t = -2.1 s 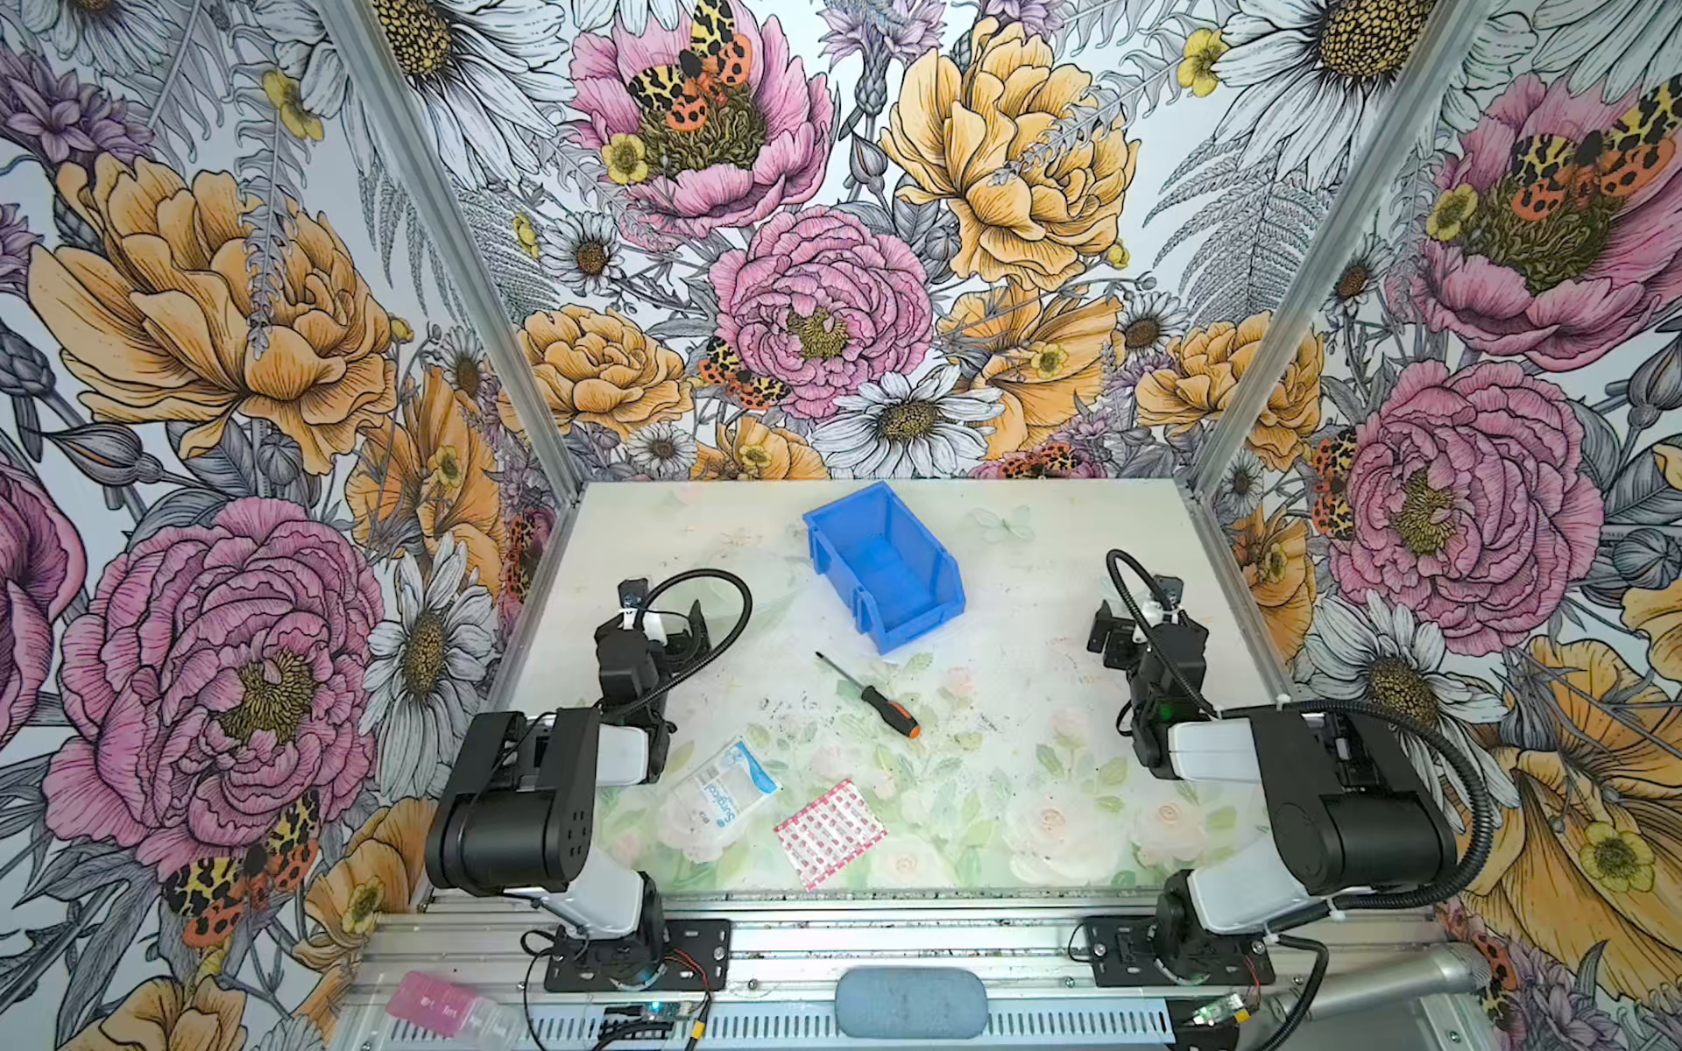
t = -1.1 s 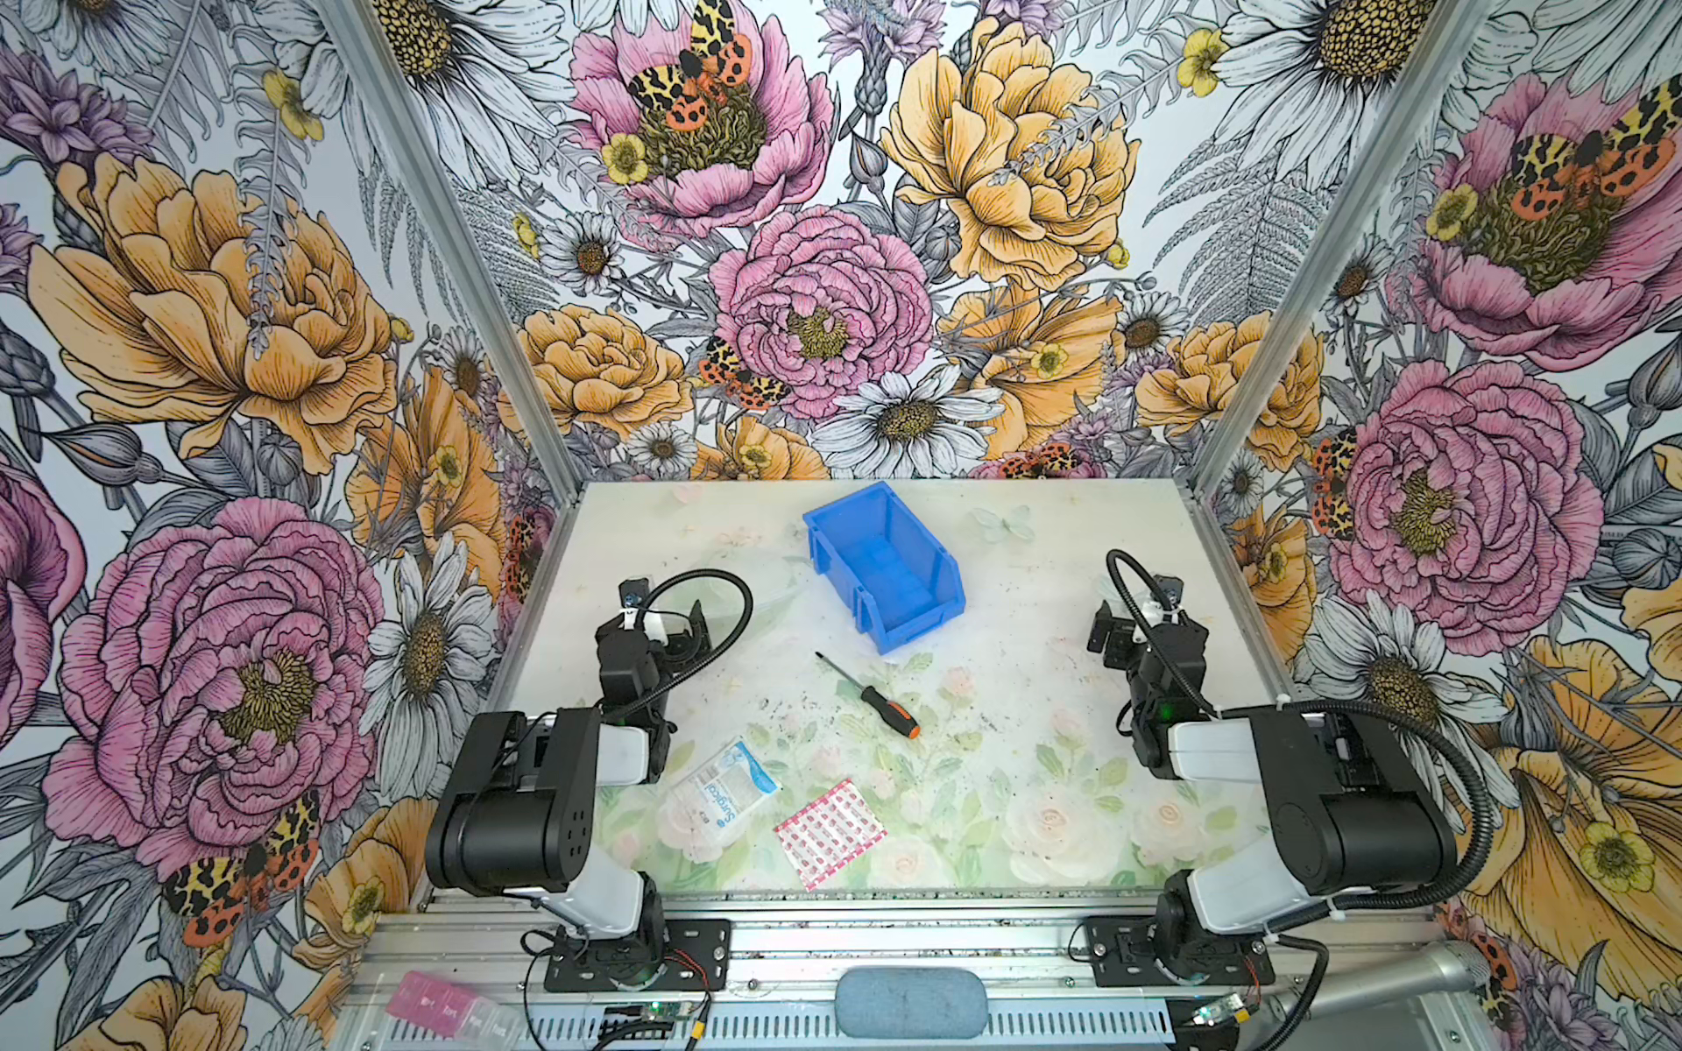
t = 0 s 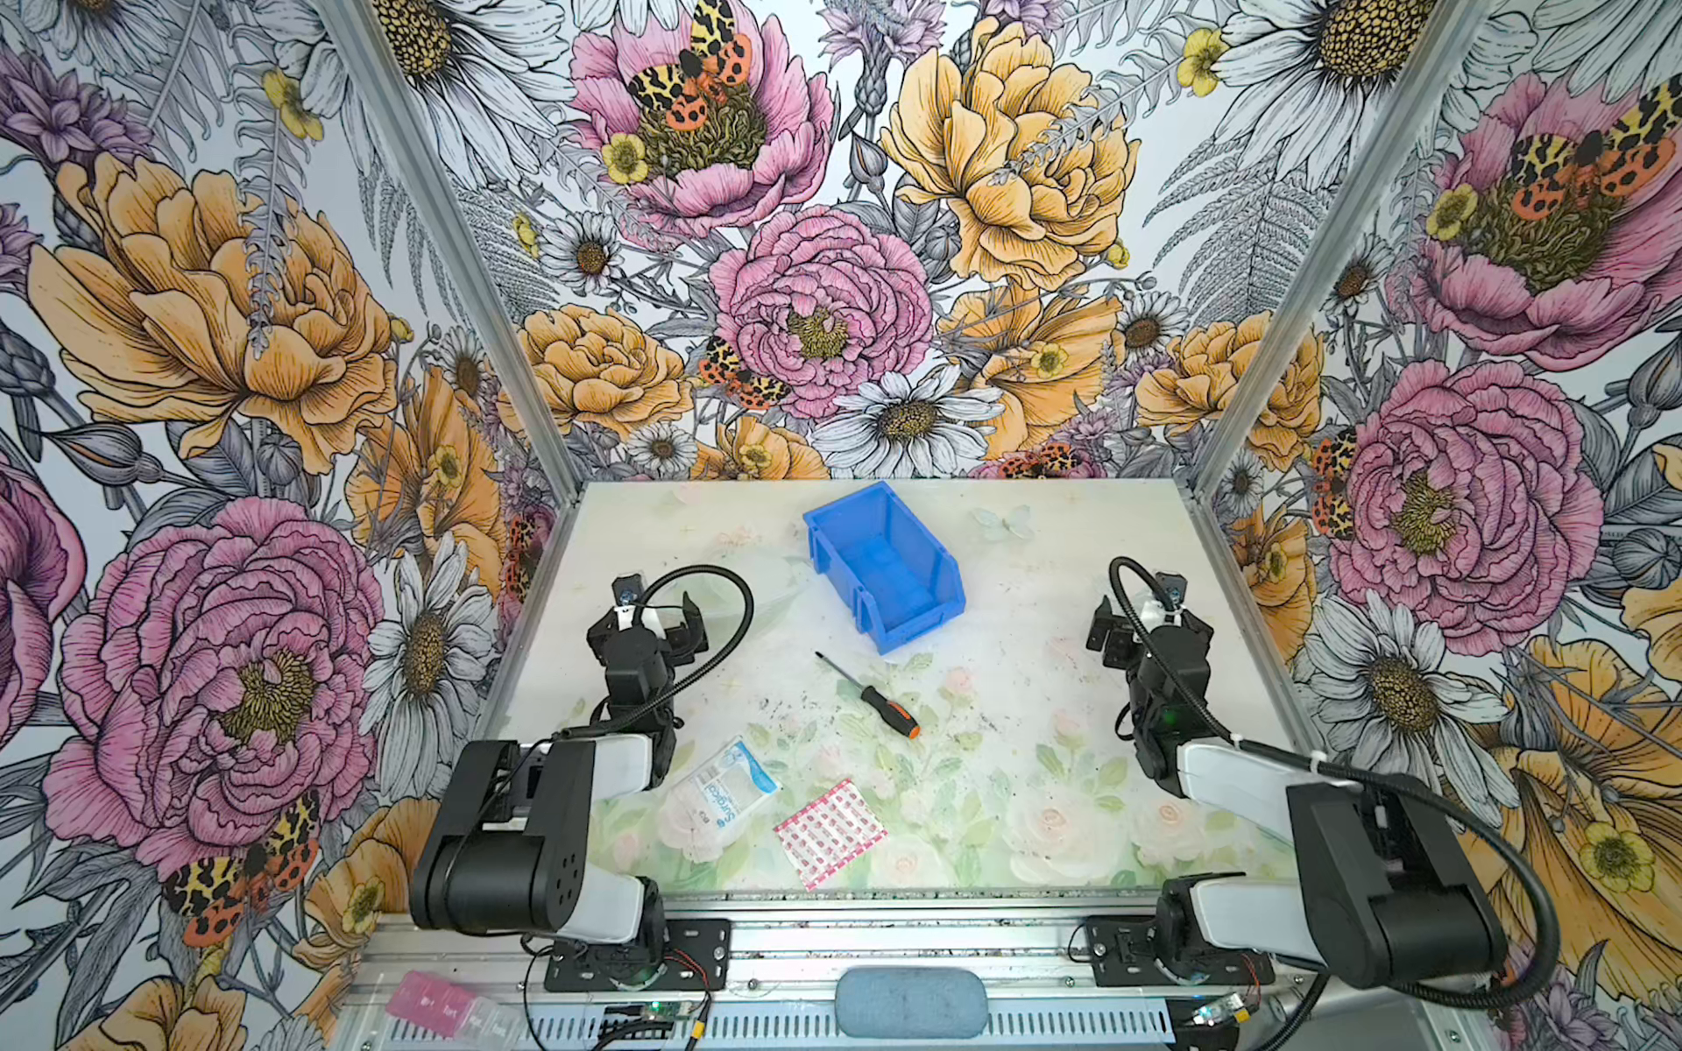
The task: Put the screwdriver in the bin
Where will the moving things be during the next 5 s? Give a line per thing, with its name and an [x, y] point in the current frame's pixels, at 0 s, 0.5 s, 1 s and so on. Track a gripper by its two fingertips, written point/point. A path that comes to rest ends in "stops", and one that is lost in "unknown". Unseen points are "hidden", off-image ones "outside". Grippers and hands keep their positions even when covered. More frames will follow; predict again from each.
black and orange screwdriver: [878, 702] [878, 702] [878, 702] [878, 702] [875, 704] [857, 702] [815, 660] [836, 582] [875, 554] [882, 559] [886, 565]
left gripper: [618, 610]/[689, 599] [668, 647]/[724, 676] [758, 697]/[805, 706] [873, 754]/[915, 704] [880, 751]/[909, 717] [859, 754]/[873, 741] [816, 712]/[829, 699] [835, 631]/[849, 619] [873, 596]/[889, 585] [882, 596]/[898, 583] [886, 596]/[904, 583]
right gripper: [1101, 607]/[1156, 610] [1109, 622]/[1162, 630] [1094, 643]/[1146, 649] [1064, 667]/[1114, 667] [1067, 670]/[1117, 670] [1067, 670]/[1117, 670] [1065, 666]/[1115, 666] stops

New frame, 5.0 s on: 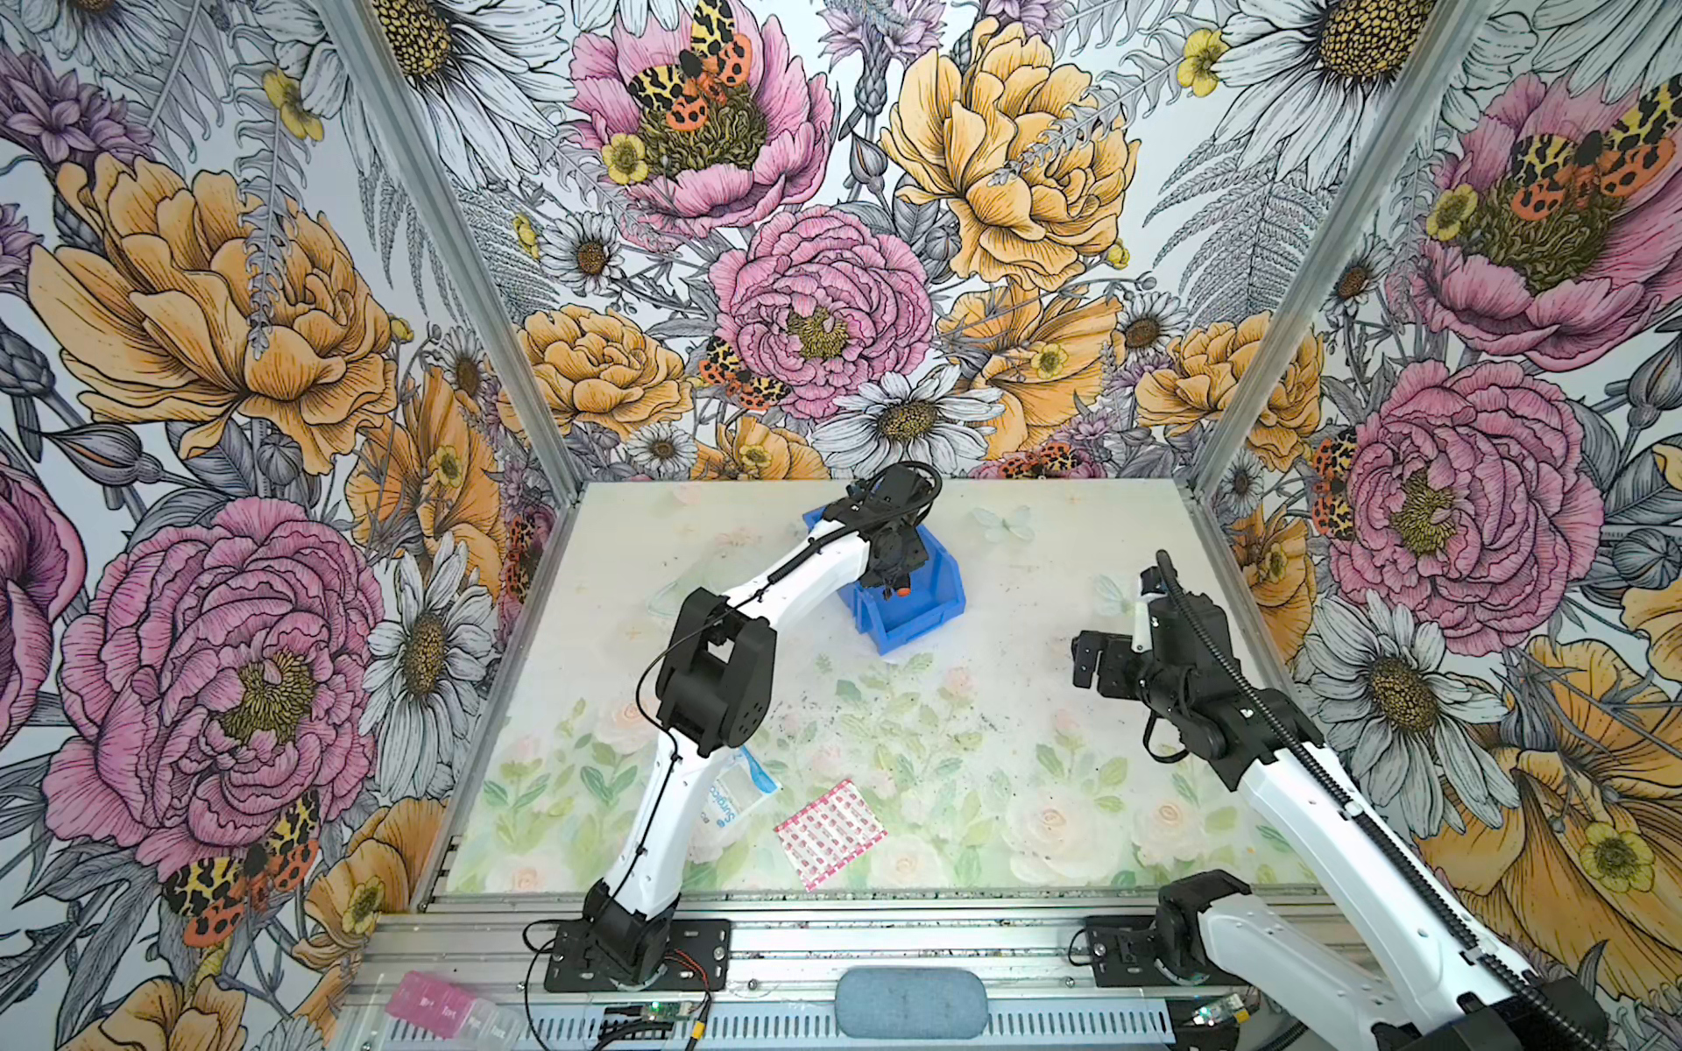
left gripper: [886, 596]/[904, 583] [891, 594]/[928, 575] [838, 603]/[892, 578] [725, 663]/[773, 660] [631, 689]/[690, 702] [622, 663]/[691, 654] [634, 650]/[695, 641] [636, 615]/[697, 604] stops
right gripper: [1075, 657]/[1125, 660] [1083, 654]/[1133, 660] [1108, 663]/[1159, 671] [1124, 689]/[1179, 697] [1130, 698]/[1189, 705] [1116, 688]/[1175, 692] [1102, 662]/[1159, 664] [1090, 630]/[1145, 630] [1083, 620]/[1138, 620] stops

